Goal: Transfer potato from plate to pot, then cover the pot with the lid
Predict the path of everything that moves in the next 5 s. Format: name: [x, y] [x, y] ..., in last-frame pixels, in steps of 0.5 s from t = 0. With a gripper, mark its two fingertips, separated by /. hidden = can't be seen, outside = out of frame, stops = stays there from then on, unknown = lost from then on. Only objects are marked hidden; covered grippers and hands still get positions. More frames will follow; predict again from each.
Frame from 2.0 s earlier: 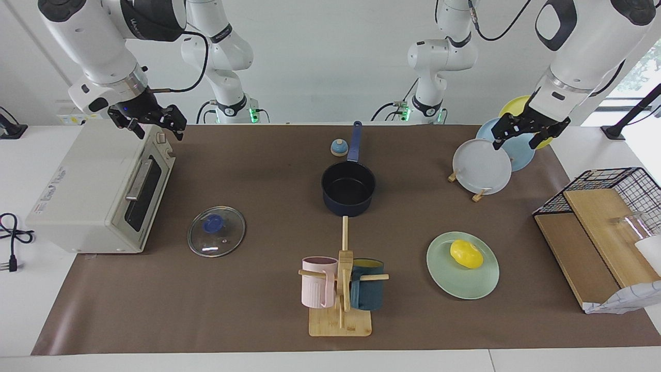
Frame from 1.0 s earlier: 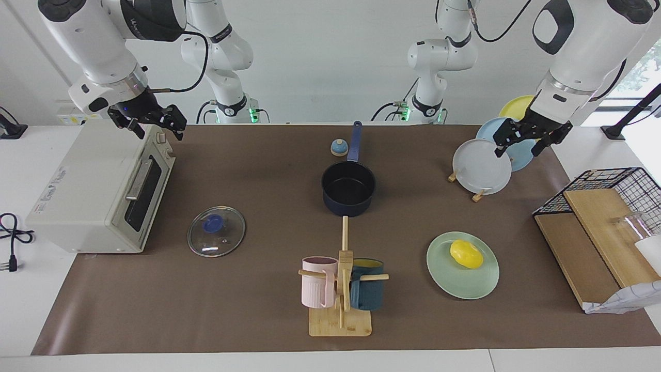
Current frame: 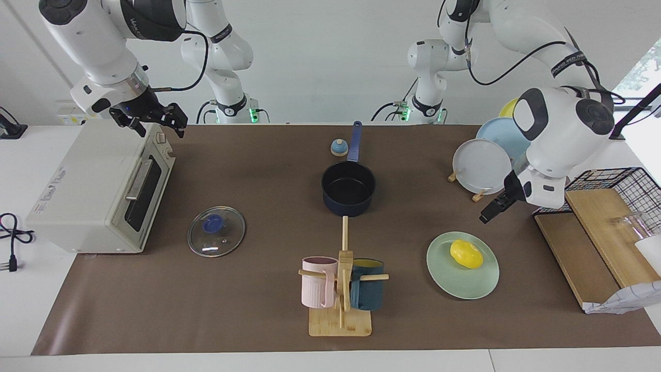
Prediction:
yellow potato: [466, 253] [466, 253] [466, 253] [466, 253] [466, 253] [466, 253] [467, 245] [416, 193] [360, 179] [348, 182] [345, 184]
glass lid with blue knob: [217, 230] [217, 230] [217, 230] [217, 230] [217, 230] [217, 230] [217, 230] [217, 230] [216, 228] [216, 216] [227, 195]
robot's left gripper: [485, 219]/[506, 204] [470, 252]/[486, 232] [471, 265]/[487, 245] [462, 267]/[479, 248] [461, 268]/[478, 248] [463, 266]/[475, 252] [466, 259]/[479, 245] [413, 204]/[427, 191] [345, 185]/[360, 175] [341, 188]/[355, 179] [339, 190]/[352, 181]
robot's right gripper: [145, 134]/[181, 135] [158, 151]/[195, 146] [179, 199]/[213, 192] [197, 228]/[227, 215] [201, 239]/[230, 225] [202, 234]/[230, 222] [201, 232]/[228, 221] [204, 231]/[225, 222] [205, 230]/[224, 223] [200, 216]/[221, 207] [214, 193]/[235, 185]

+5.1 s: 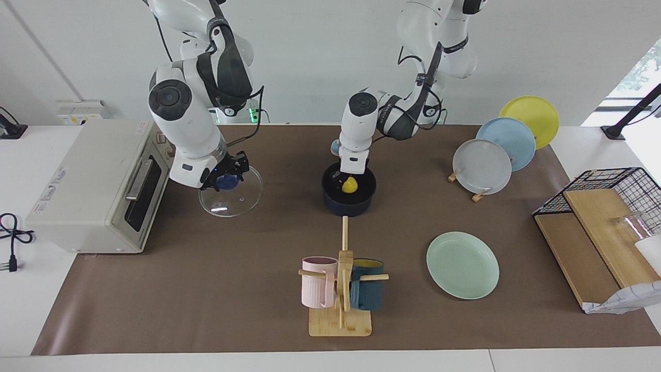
glass lid with blue knob: [230, 190] [238, 185] [239, 185] [268, 180] [325, 169] [354, 171] [353, 173] [349, 180] stops
robot's left gripper: [338, 191]/[352, 182] [336, 191]/[355, 179] [340, 187]/[360, 174] [383, 170]/[405, 157] [456, 156]/[483, 147] [483, 151]/[513, 148] [483, 139]/[515, 137] [490, 139]/[524, 138] stops
robot's right gripper: [218, 189]/[239, 180] [226, 183]/[248, 174] [226, 183]/[248, 174] [256, 177]/[277, 170] [317, 164]/[338, 160] [346, 167]/[366, 164] [345, 170]/[365, 167] [341, 176]/[360, 174] stops

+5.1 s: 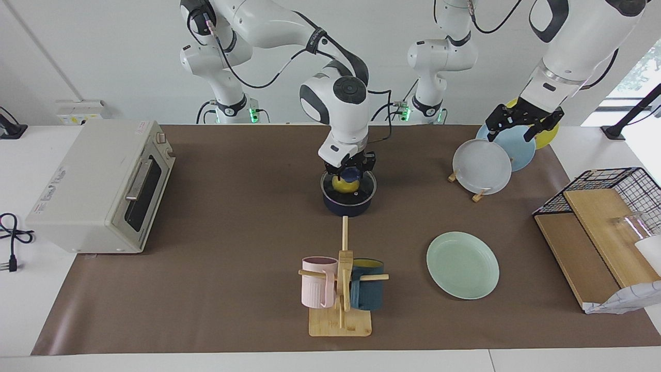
robot's right gripper: [340, 179]/[359, 177] [339, 178]/[358, 176] [339, 177]/[358, 176] [339, 177]/[358, 176] [332, 178]/[361, 176] [304, 179]/[335, 177] [245, 158]/[280, 157] [178, 149]/[215, 145] [172, 144]/[209, 140] [163, 143]/[200, 141] [156, 142]/[193, 140]

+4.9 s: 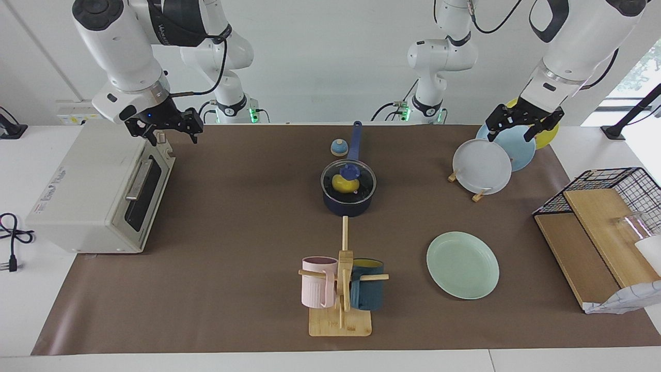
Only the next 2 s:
robot's right gripper: [157, 143]/[194, 141] [149, 139]/[187, 138] [146, 138]/[184, 137] stops

